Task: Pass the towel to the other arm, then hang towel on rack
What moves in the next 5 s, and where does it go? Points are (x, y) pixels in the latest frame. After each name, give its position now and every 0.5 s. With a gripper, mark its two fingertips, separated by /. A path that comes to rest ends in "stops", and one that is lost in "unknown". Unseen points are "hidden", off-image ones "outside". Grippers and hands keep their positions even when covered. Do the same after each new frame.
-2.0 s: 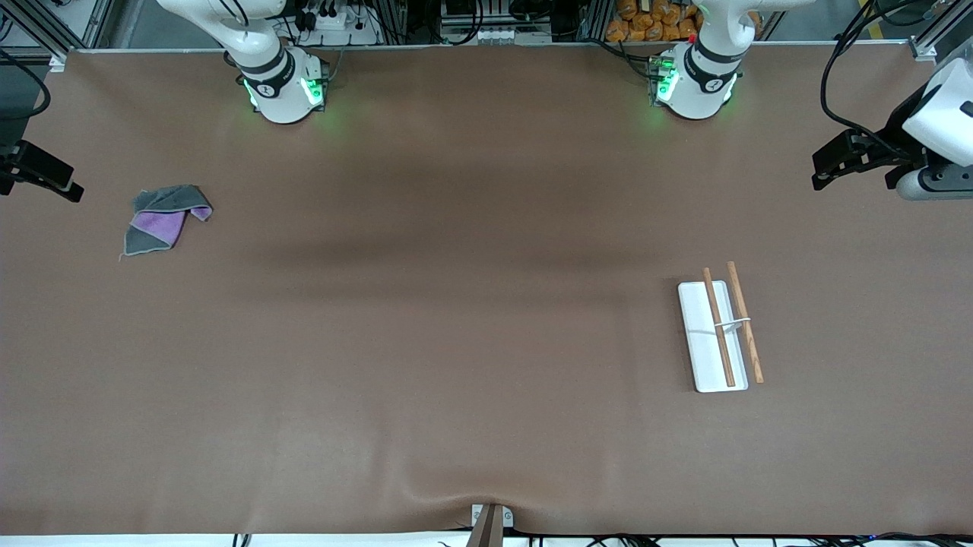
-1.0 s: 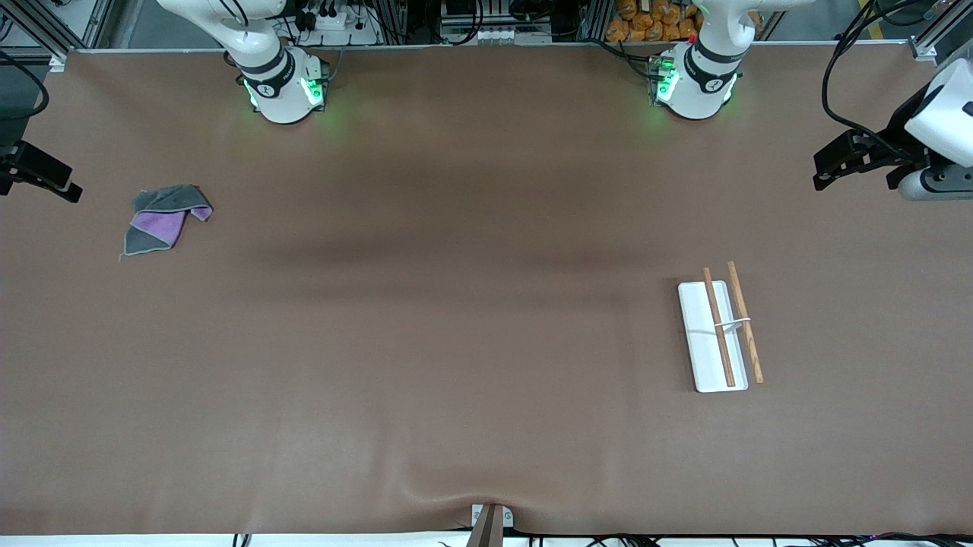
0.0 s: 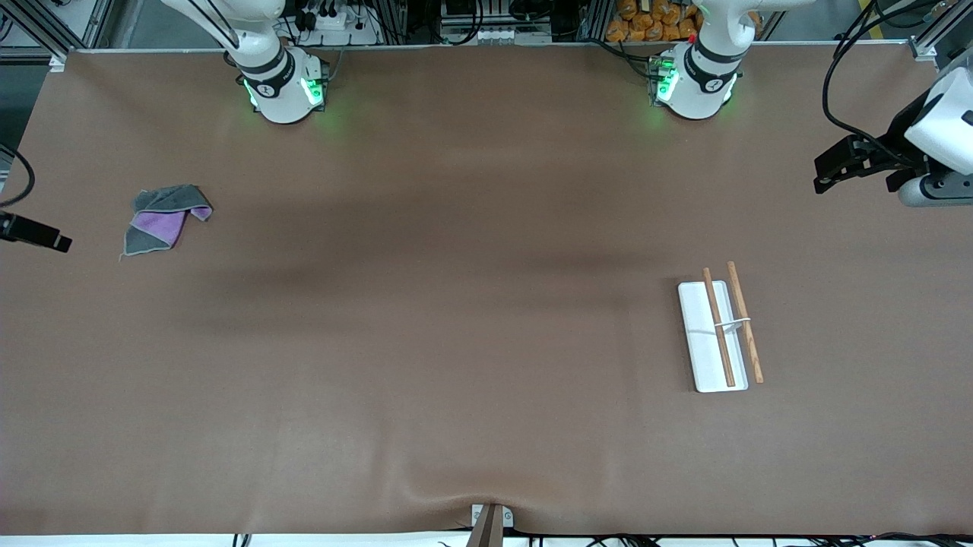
grey and purple towel: (164, 217) (164, 217) (164, 217) (164, 217) (164, 217) (164, 217) (164, 217) (164, 217) (164, 217) (189, 226) (224, 237)
robot's right gripper: (10, 232)/(66, 244) (10, 239)/(60, 253) (4, 229)/(49, 241) (39, 208)/(74, 221) (89, 204)/(117, 216) (114, 205)/(138, 216) (121, 205)/(140, 214) (132, 209)/(144, 215) (140, 212)/(141, 213) (148, 214)/(149, 214) (157, 211)/(158, 211)

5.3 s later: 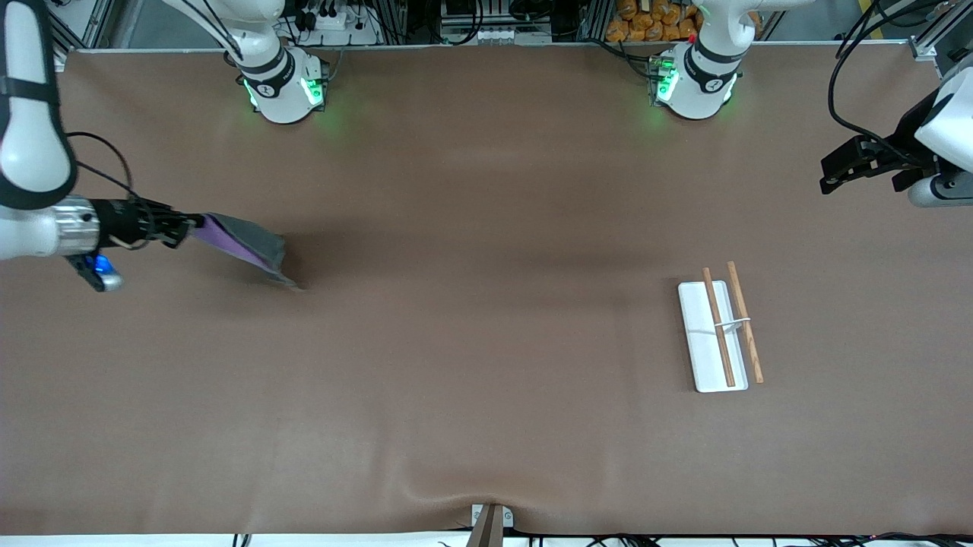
grey and purple towel: (246, 245) (331, 258) (455, 263) (478, 265) (493, 268) (507, 268) stops
robot's left gripper: (825, 189)/(891, 186) (825, 189)/(891, 186) (825, 189)/(892, 186) (819, 188)/(883, 186) (759, 247)/(804, 240) (664, 313)/(696, 295) (588, 311)/(616, 280) (545, 305)/(567, 267) (524, 294)/(541, 252) (519, 291)/(532, 248) (517, 282)/(523, 256)
robot's right gripper: (202, 219)/(202, 220) (307, 228)/(307, 228) (429, 228)/(429, 228) (498, 225)/(498, 226) stops

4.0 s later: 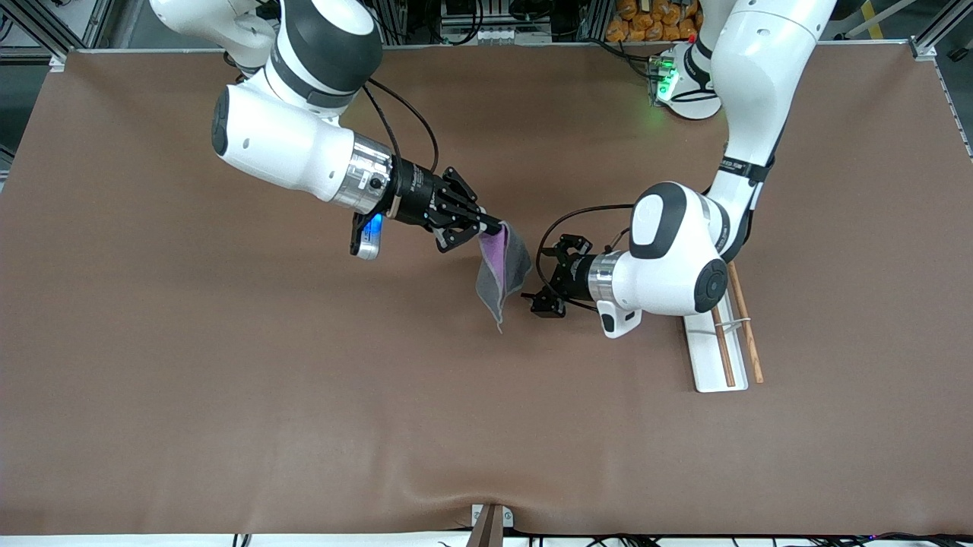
grey and purple towel: (503, 269) (503, 269) (503, 269) (513, 272) (562, 291) (611, 309) (643, 310) (675, 311) (699, 311) (687, 311) (699, 313)
robot's left gripper: (524, 294)/(541, 252) (519, 291)/(533, 248) (517, 282)/(523, 256) (520, 267)/(520, 266) (551, 269)/(551, 268) (629, 295)/(629, 294) (698, 305)/(698, 304) (731, 310)/(732, 309) (716, 307)/(717, 306) (704, 304)/(705, 304) (684, 301)/(685, 301)
robot's right gripper: (499, 228)/(499, 229) (499, 229)/(499, 229) (499, 229)/(499, 230) (499, 229)/(499, 230) (498, 224)/(499, 236) (471, 218)/(476, 264) (386, 228)/(401, 273) (282, 242)/(309, 277) (179, 253)/(224, 271) (106, 231)/(161, 239) (94, 232)/(151, 239)

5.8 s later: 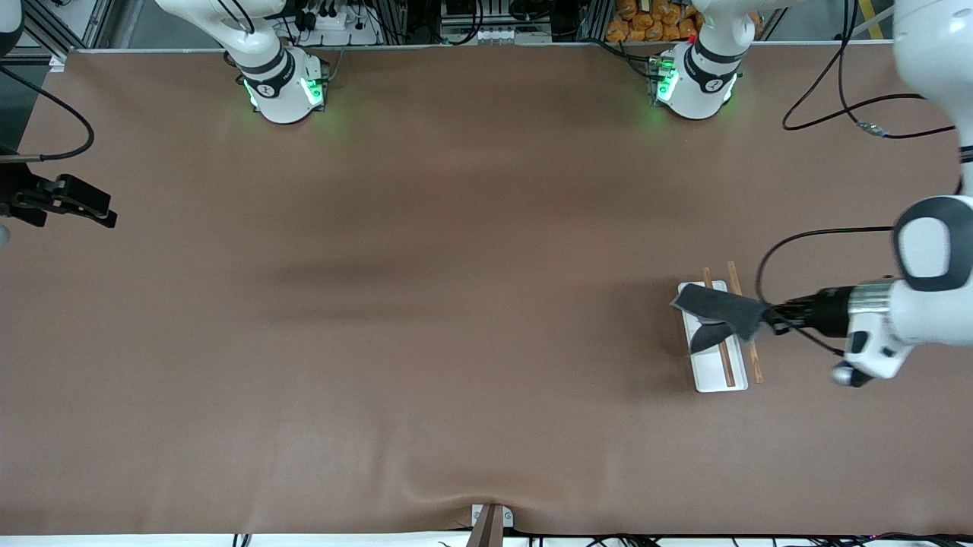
grey and purple towel: (719, 315) (725, 314) (731, 313) (737, 313) (739, 313) (726, 316) stops
robot's left gripper: (756, 315)/(757, 314) (779, 312)/(780, 311) (789, 312)/(789, 311) (787, 313)/(794, 310) (785, 321)/(810, 308) (791, 313)/(819, 297) (790, 299)/(822, 284) (793, 273)/(844, 264) (809, 252)/(872, 245) (805, 240)/(874, 236) (808, 235)/(877, 231)
robot's right gripper: (47, 220)/(111, 221) (35, 207)/(98, 207) (33, 202)/(97, 201) (21, 200)/(88, 200) stops

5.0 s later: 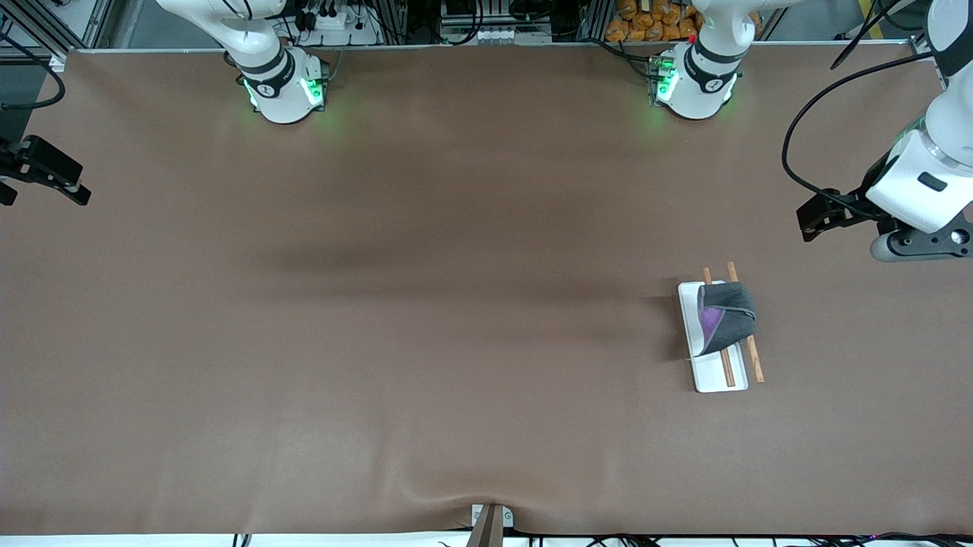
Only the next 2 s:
robot's left gripper: (807, 235)/(876, 231) (819, 232)/(889, 226) (834, 225)/(900, 219) (823, 206)/(886, 201) (814, 202)/(878, 198)

